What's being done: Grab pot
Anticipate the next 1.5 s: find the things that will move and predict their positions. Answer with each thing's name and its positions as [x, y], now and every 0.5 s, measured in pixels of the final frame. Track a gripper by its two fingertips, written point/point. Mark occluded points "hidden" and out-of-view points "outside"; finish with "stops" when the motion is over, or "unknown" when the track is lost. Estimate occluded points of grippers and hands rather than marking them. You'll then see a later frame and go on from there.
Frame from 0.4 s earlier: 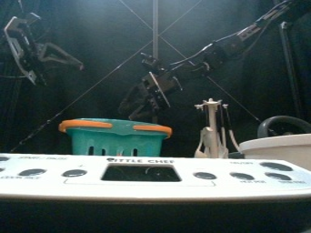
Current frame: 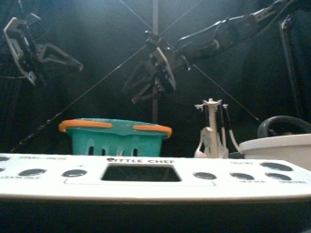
robot's right gripper: [130, 82]/[138, 94] [203, 51]/[198, 81] [258, 80]/[242, 108] [252, 128]/[238, 141]

